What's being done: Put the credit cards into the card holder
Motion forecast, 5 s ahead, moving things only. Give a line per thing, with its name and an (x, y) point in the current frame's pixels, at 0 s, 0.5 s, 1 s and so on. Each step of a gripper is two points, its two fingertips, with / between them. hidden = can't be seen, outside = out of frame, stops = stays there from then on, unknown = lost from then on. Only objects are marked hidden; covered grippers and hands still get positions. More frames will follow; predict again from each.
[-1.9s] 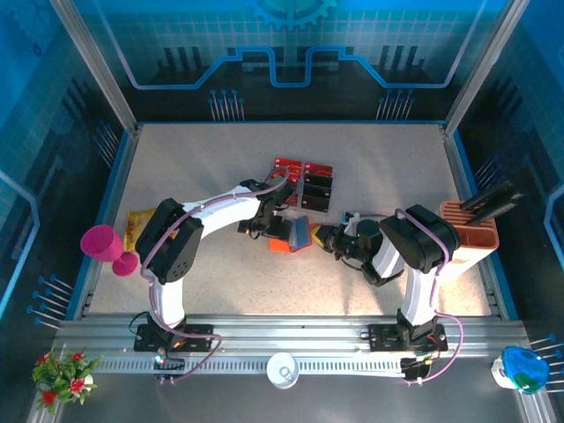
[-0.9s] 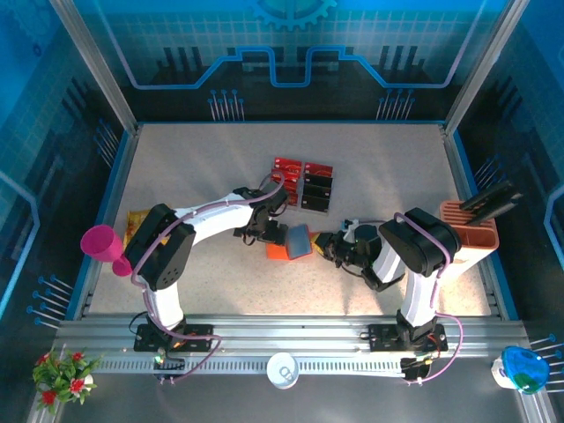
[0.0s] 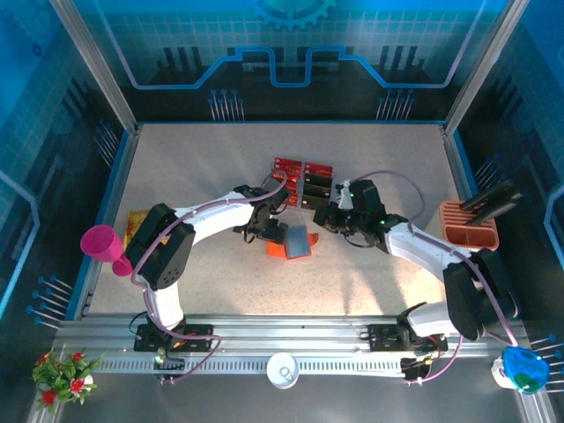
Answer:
orange card holder wallet: (290, 243) (291, 243) (293, 243) (284, 241) (277, 241) stops
robot's left gripper: (248, 230)/(276, 238) (249, 229)/(278, 238) (252, 229)/(281, 238) (244, 227)/(272, 237) (242, 229)/(270, 240) (248, 219)/(276, 229) (244, 217)/(273, 227) (238, 223)/(266, 232) (237, 223)/(266, 225) (273, 195)/(297, 182) (275, 224)/(294, 204)
robot's right gripper: (312, 218)/(313, 218) (299, 237)/(299, 237) (304, 245)/(304, 245) (309, 247)/(310, 247) (306, 241)/(307, 241) (302, 221)/(302, 221) (293, 232)/(293, 232) (295, 239)/(295, 239) (293, 240)/(293, 240) stops

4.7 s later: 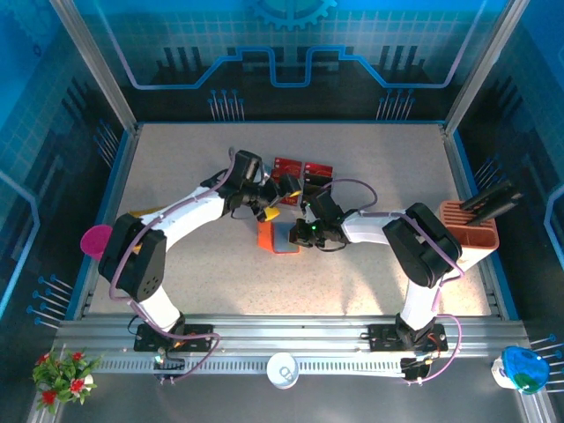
orange card holder wallet: (279, 237) (276, 238) (274, 238) (271, 238) (267, 237) (265, 236) (268, 236) (273, 237) stops
robot's left gripper: (279, 210)/(299, 192) (268, 226)/(287, 206) (260, 236)/(283, 225) (256, 235)/(283, 232) (251, 232)/(278, 230) (252, 229)/(279, 227) (253, 229)/(280, 227) (254, 233)/(281, 232) (258, 237)/(285, 238) stops
robot's right gripper: (290, 241)/(291, 241) (290, 241)/(290, 241) (289, 241)/(289, 242) (291, 236)/(292, 237) (286, 226)/(286, 226) (290, 227)/(299, 229) (295, 236)/(300, 237) (307, 235)/(307, 235) (307, 233)/(313, 234) (297, 214)/(297, 214) (293, 227)/(293, 227)

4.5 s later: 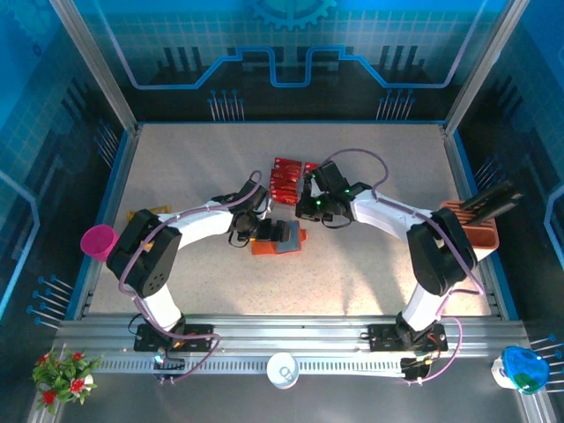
robot's left gripper: (258, 237)/(285, 238) (257, 236)/(284, 238) (255, 235)/(283, 237) (254, 236)/(278, 239) (254, 236)/(271, 239) (254, 236)/(272, 239) (254, 236)/(273, 239) (246, 224)/(274, 226) (234, 207)/(261, 200) (230, 223)/(257, 216) (232, 228)/(259, 221)
robot's right gripper: (298, 214)/(298, 214) (293, 226)/(293, 227) (289, 232)/(289, 232) (287, 232)/(288, 233) (285, 224)/(293, 226) (284, 228)/(293, 231) (281, 229)/(287, 231) (275, 222)/(281, 224) (253, 222)/(261, 225) (252, 230)/(260, 234) (262, 227)/(269, 231)

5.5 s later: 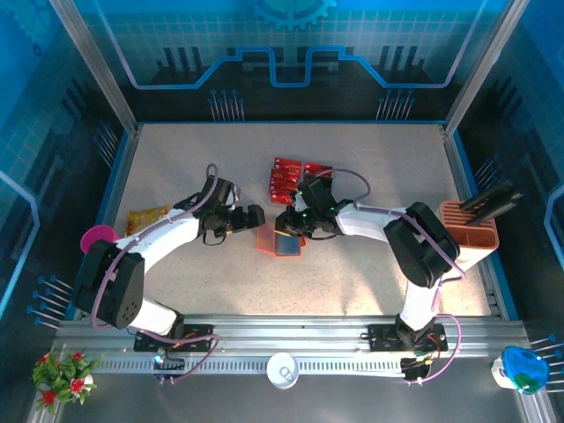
black credit card: hidden (315, 204) (315, 204) (315, 204) (315, 204) (315, 204) (315, 204) (314, 204) (314, 204) (314, 208) (307, 217)
robot's left gripper: (235, 227)/(261, 220) (244, 231)/(273, 232) (237, 234)/(267, 235) (237, 238)/(266, 240) stops
robot's right gripper: (275, 229)/(277, 230) (296, 228)/(307, 230) (305, 239)/(310, 239) (317, 239)/(318, 239) (316, 230)/(325, 232) (307, 190)/(318, 187) (310, 197)/(318, 192) (313, 199)/(319, 195) (316, 199)/(316, 199) (318, 199)/(318, 199) (311, 194)/(312, 194)

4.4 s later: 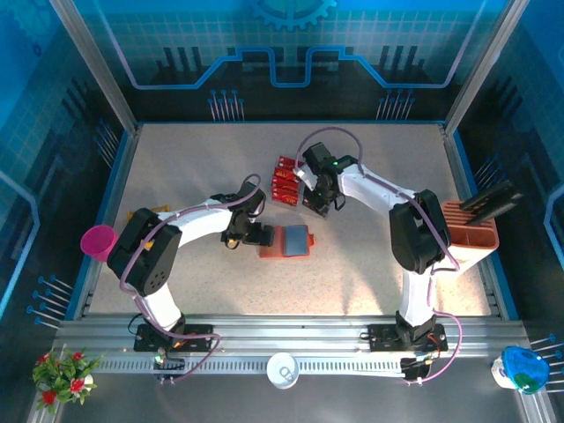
black credit card: (316, 206) (309, 215) (302, 224) (295, 230) (290, 230) (288, 233) (287, 237) (286, 240) (281, 241) (276, 241) (276, 242)
robot's left gripper: (238, 239)/(266, 242) (238, 238)/(267, 242) (239, 238)/(267, 241) (238, 238)/(267, 242) (237, 239)/(266, 243) (237, 240)/(266, 243) (237, 240)/(266, 243) (237, 240)/(266, 243) (237, 240)/(266, 243) (236, 238)/(265, 241) (229, 235)/(259, 233)
robot's right gripper: (317, 201)/(318, 201) (313, 192)/(313, 192) (305, 215)/(306, 215) (302, 229)/(302, 229) (297, 228)/(297, 228) (296, 231)/(296, 231) (295, 235)/(296, 236) (296, 240)/(296, 240) (291, 241)/(292, 241) (282, 240)/(286, 241) (281, 230)/(286, 231)

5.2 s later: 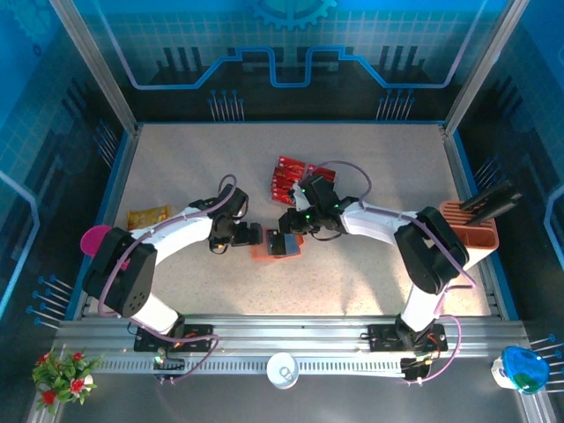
orange card holder wallet: (276, 242) (271, 244) (268, 245) (268, 244) (273, 244) (282, 244) (290, 244) (290, 244) (289, 244) (286, 244) (282, 244)
black credit card: (276, 242) (270, 243) (267, 244) (267, 244) (272, 243) (281, 244) (289, 244) (288, 244) (288, 245) (285, 245) (280, 245)
robot's left gripper: (226, 242)/(256, 240) (225, 247)/(254, 245) (225, 247)/(254, 245) (228, 240)/(257, 238) (229, 238)/(258, 236) (232, 236)/(261, 234) (237, 234)/(266, 231) (238, 243)/(266, 242) stops
robot's right gripper: (279, 229)/(281, 229) (277, 240)/(277, 240) (267, 243)/(267, 243) (286, 226)/(297, 225) (297, 240)/(298, 240) (317, 241)/(317, 241) (315, 231)/(319, 231) (300, 236)/(300, 236) (294, 237)/(294, 237) (287, 240)/(288, 240) (280, 238)/(281, 238)

